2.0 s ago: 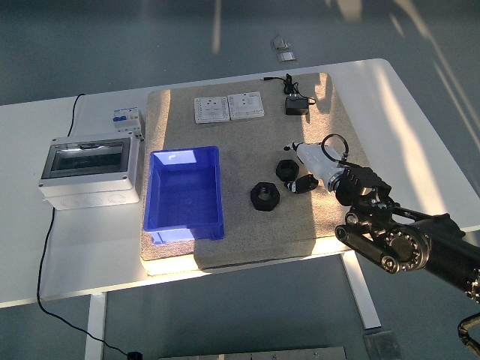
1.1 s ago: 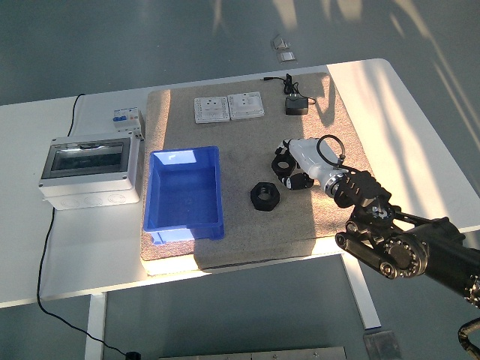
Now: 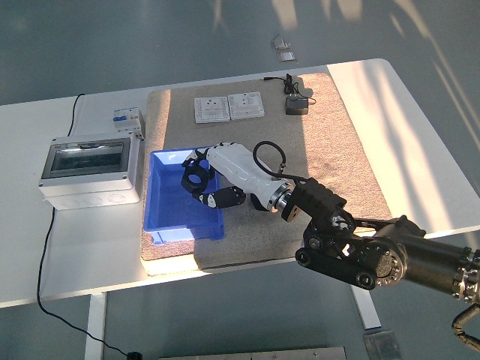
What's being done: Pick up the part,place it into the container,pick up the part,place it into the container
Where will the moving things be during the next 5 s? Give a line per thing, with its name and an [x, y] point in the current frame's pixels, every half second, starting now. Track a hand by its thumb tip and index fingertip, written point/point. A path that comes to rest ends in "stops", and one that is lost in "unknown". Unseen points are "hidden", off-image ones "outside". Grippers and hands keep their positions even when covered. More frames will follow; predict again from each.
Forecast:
small black hex nut: [195, 179] [194, 196] [184, 220] stops
large black hex nut: [265, 196] hidden [265, 196] [265, 196] [265, 196] [265, 196] [259, 181] [216, 156] [185, 191] [197, 196] [206, 187]
white and black robot hand: [193, 194]/[183, 165] [193, 210]/[182, 184] [201, 198]/[184, 168] [242, 199]/[235, 159] [261, 206]/[262, 161] [256, 212]/[259, 168] [254, 193]/[252, 163] [216, 174]/[207, 138] [190, 207]/[173, 173] [197, 209]/[181, 175] [209, 185]/[197, 145]

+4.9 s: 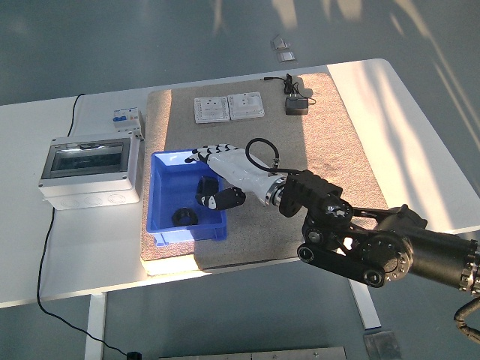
large black hex nut: [208, 191] [197, 175] [203, 175] stops
white and black robot hand: [201, 199]/[186, 160] [239, 128]/[243, 82] [391, 94]/[405, 76] outside outside outside outside outside outside outside outside

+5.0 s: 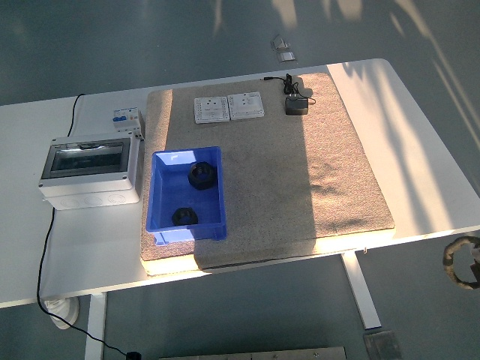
small black hex nut: [185, 219] [185, 219] [186, 218] [235, 178] [253, 187] stops
large black hex nut: [203, 175] [191, 180] [179, 203] [228, 168] [288, 168] [298, 168] stops
white and black robot hand: outside outside outside outside outside outside [469, 76]/[460, 92] [382, 102]/[404, 83] [334, 136]/[351, 94] [300, 170]/[303, 126] [288, 184]/[294, 140]
human hand: outside outside [167, 199]/[186, 218] [222, 182]/[244, 183] [273, 178]/[307, 178] outside outside outside outside outside outside

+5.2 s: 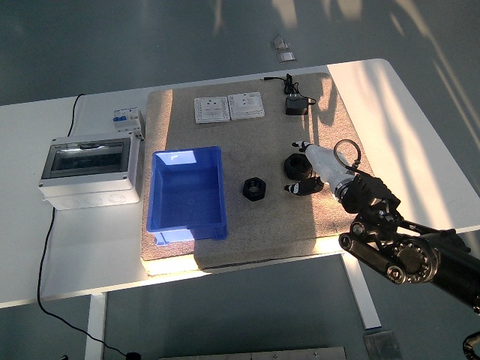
large black hex nut: [298, 167] [296, 171] [291, 148] [215, 148] [199, 190] [186, 182] [177, 170] [174, 167] stops
white and black robot hand: [285, 187]/[293, 145] [287, 186]/[289, 155] [283, 162]/[286, 131] [213, 169]/[203, 129] [200, 207]/[185, 175] [198, 203]/[186, 175] [230, 182]/[224, 157] [271, 167]/[269, 143] [263, 185]/[261, 153] [253, 198]/[252, 163] [251, 205]/[250, 168]

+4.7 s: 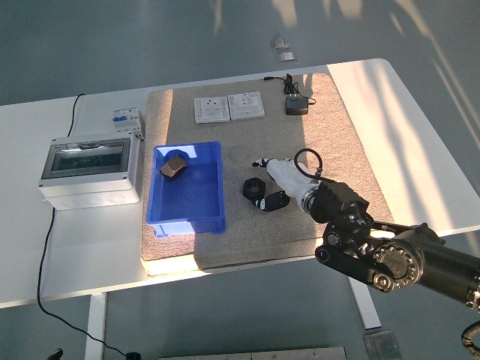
small black hex nut: [254, 189] [254, 189] [250, 183] [199, 167] [195, 192] [195, 201] [196, 202] [197, 202] [202, 189] [202, 184] [186, 189]
white and black robot hand: [252, 200]/[253, 164] [251, 208]/[248, 171] [251, 196]/[246, 170] [203, 181]/[192, 152] [200, 204]/[186, 177] [201, 213]/[188, 187] [200, 215]/[190, 189] [200, 216]/[192, 190] [205, 202]/[198, 175] [208, 195]/[202, 164] [232, 171]/[237, 136]

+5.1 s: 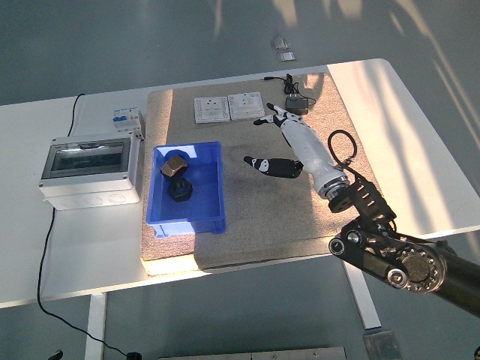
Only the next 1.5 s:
white and black robot hand: [245, 158]/[254, 123] [354, 133]/[379, 105] [439, 27]/[464, 20] outside

